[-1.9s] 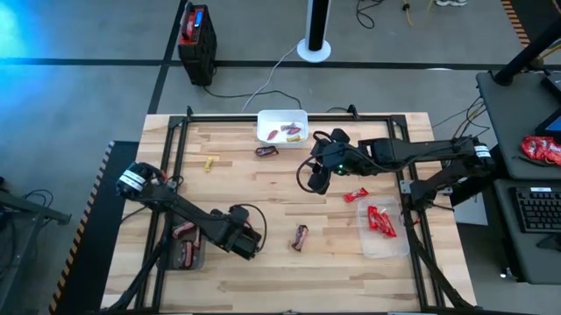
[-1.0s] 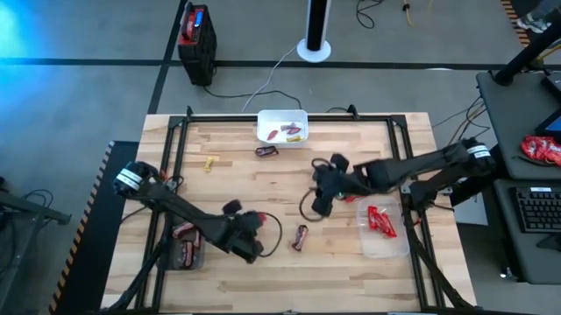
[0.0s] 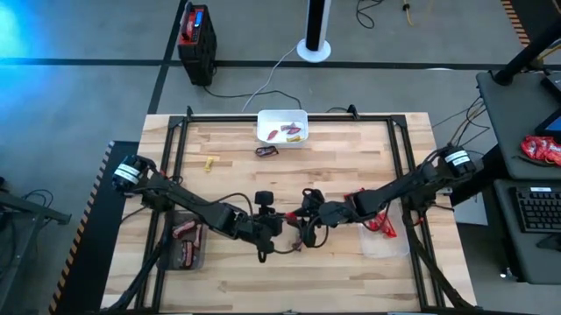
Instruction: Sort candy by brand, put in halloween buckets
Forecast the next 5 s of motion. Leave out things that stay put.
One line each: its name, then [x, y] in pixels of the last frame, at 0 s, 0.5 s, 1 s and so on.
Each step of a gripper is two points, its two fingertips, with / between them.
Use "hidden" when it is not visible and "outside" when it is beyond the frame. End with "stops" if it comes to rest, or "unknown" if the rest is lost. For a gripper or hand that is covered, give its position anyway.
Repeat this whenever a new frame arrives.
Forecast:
red candy packet: [290, 215] [291, 216] [324, 211] hidden hidden hidden [365, 214] stops
brown candy bar: [300, 237] [300, 237] [300, 237] [300, 237] [300, 237] [300, 237] [300, 237] [297, 236] [283, 230] [261, 235] [251, 237]
robot's left gripper: [285, 214]/[285, 217] [286, 216]/[286, 220] [278, 205]/[278, 219] [267, 188]/[268, 203] [254, 186]/[256, 201] [251, 195]/[252, 211] [248, 204]/[249, 220] [247, 207]/[249, 223] [248, 214]/[249, 230] [257, 229]/[256, 244] [257, 235]/[257, 237]
robot's right gripper: [287, 222]/[289, 215] [288, 220]/[288, 219] [327, 212]/[328, 211] [374, 213]/[375, 212] [374, 215]/[378, 211] [321, 231]/[321, 220] [306, 237]/[301, 228] [302, 237]/[297, 229] [294, 230]/[293, 228] [267, 238]/[266, 235] [265, 237]/[264, 234]

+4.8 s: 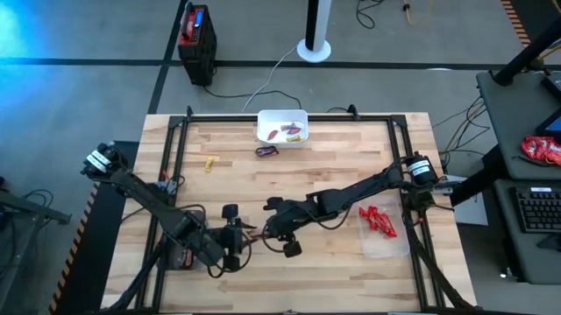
brown candy bar: [255, 237] [246, 236] hidden [192, 241] hidden hidden hidden hidden hidden hidden hidden
robot's left gripper: [257, 229]/[257, 239] [251, 235]/[251, 236] [183, 234]/[183, 235] [174, 231]/[175, 240] [199, 217]/[201, 230] [211, 206]/[212, 219] [211, 204]/[213, 218] [211, 204]/[213, 218] [216, 204]/[218, 218] [225, 214]/[227, 229] [238, 199]/[242, 212]
robot's right gripper: [265, 238]/[264, 235] [267, 235]/[265, 226] [284, 226]/[281, 212] [306, 206]/[309, 193] [340, 184]/[349, 174] [347, 196]/[353, 185] [347, 201]/[352, 193] [347, 197]/[347, 196] [330, 192]/[330, 192] [364, 212]/[365, 210] [342, 213]/[348, 204]

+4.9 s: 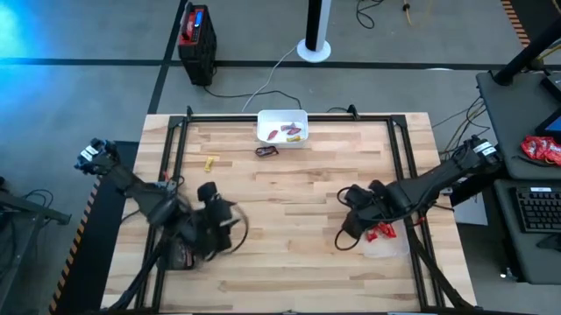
small yellow candy: [209, 164] hidden hidden hidden hidden hidden hidden [277, 132] stops
brown candy bar: [266, 151] [266, 151] [266, 151] [266, 151] [266, 151] [266, 151] [266, 151] [266, 151] [266, 151] [265, 154] [257, 166]
robot's left gripper: [236, 205]/[240, 219] [209, 154]/[218, 162] [203, 159]/[212, 165] [207, 159]/[215, 164] [210, 162]/[211, 162] [253, 124]/[253, 124] [276, 114]/[279, 118] [261, 144]/[263, 155] [261, 149]/[265, 158] [257, 149]/[261, 157] [259, 153]/[260, 156]
robot's right gripper: [351, 215]/[356, 207] [333, 199]/[339, 189] stops

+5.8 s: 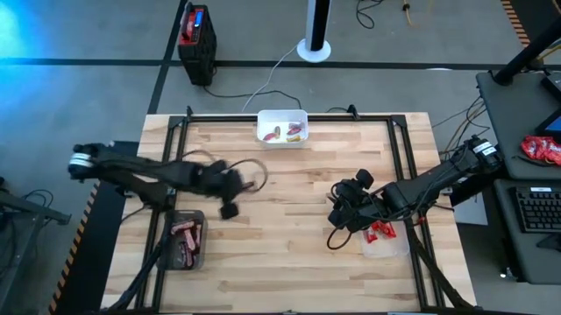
brown candy bar: [245, 186] hidden hidden hidden [178, 236] stops
robot's left gripper: [242, 190]/[242, 190] [183, 229]/[183, 229] [172, 228]/[175, 235] [227, 207]/[232, 217] [263, 192]/[263, 202] [211, 163]/[212, 173] [209, 160]/[212, 169] [212, 164]/[216, 172] stops
robot's right gripper: [329, 197]/[335, 187] [326, 198]/[333, 188] [325, 198]/[331, 189] [323, 191]/[328, 180] [338, 193]/[336, 180] [367, 188]/[365, 176] [370, 202]/[366, 189] stops

